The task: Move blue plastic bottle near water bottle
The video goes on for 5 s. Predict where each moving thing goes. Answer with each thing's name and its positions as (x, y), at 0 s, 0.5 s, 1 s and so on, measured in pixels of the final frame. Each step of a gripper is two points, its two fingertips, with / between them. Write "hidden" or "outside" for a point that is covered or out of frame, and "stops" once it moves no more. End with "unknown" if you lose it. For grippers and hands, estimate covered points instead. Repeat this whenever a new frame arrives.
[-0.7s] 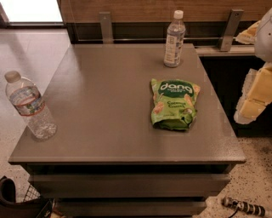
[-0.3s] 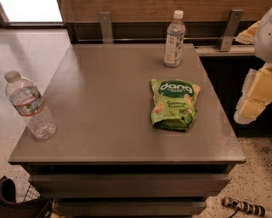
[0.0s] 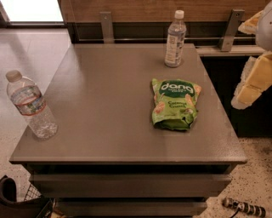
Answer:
robot gripper: (236, 105)/(239, 28) (215, 83)/(235, 22) (194, 67)/(225, 21) (178, 57)/(214, 24) (171, 54)/(208, 26) (167, 53)/(202, 28) (163, 51)/(194, 31) (159, 47)/(183, 33) (159, 43)/(175, 34) (160, 42)/(171, 34) (161, 38)/(171, 31)

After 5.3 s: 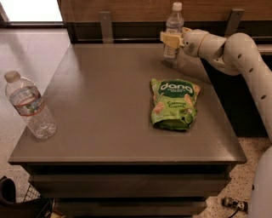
blue-tinted plastic bottle with white label: (173, 34) (180, 23) (178, 22) (166, 29) (140, 43) (132, 54) (111, 70) (87, 88) (73, 102) (69, 106) (66, 107)
robot gripper: (162, 36)/(172, 28) (166, 24)/(179, 16) (163, 23)/(178, 14) (149, 30)/(166, 20) (122, 48)/(141, 35) (114, 59)/(132, 46) (92, 77)/(111, 61) (68, 95)/(88, 76) (54, 110)/(74, 88) (50, 113)/(69, 91) (47, 115)/(66, 92)

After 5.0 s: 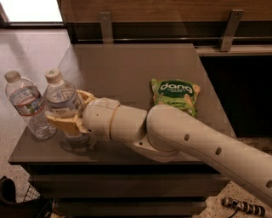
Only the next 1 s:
blue-tinted plastic bottle with white label: (66, 107) (67, 107) (74, 99)
robot gripper: (47, 115)/(66, 92) (39, 126)/(69, 89) (34, 143)/(79, 83)

